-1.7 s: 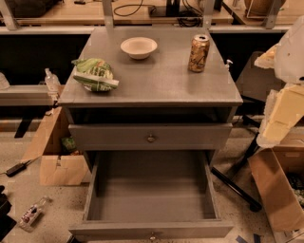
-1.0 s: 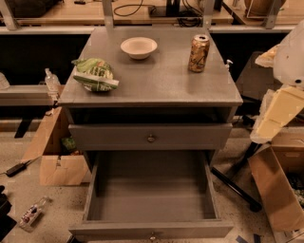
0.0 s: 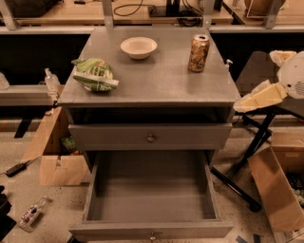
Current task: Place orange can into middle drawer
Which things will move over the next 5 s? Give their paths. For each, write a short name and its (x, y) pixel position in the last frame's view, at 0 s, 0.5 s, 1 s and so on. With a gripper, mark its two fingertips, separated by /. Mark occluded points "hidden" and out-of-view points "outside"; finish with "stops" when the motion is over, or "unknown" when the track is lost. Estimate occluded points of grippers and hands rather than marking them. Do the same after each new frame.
robot gripper: (237, 107)/(272, 55) (232, 100)/(272, 53) (222, 91)/(262, 48) (210, 81)/(247, 42) (203, 73)/(238, 37) (198, 65)/(233, 35) (191, 58)/(227, 37) (185, 53)/(215, 38) (184, 48)/(200, 39) (185, 48)/(195, 40) (187, 45)/(195, 36)

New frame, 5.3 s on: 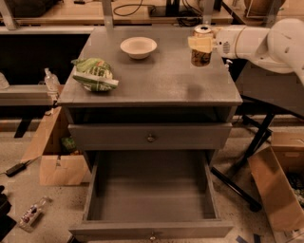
orange can: (202, 46) (216, 54) (223, 76) (225, 91) (219, 93) (193, 129) (172, 158) (165, 164) (157, 169) (144, 177) (133, 182)
robot gripper: (190, 41)/(197, 32) (201, 52)/(211, 38) (207, 75)/(218, 59) (210, 91)/(220, 74) (205, 93)/(215, 76) (181, 129)/(190, 114) (162, 159)/(171, 144) (156, 165)/(164, 151) (147, 171)/(155, 158) (135, 178)/(143, 165) (124, 183)/(131, 170)

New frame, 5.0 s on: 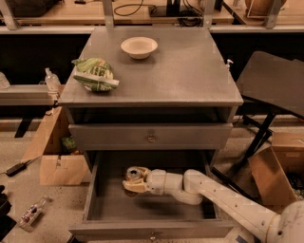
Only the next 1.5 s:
orange can: (133, 182) (129, 182) (127, 183) (126, 183)
robot gripper: (124, 183)/(131, 170) (121, 185)/(128, 171) (119, 185)/(126, 172) (118, 185)/(125, 172)

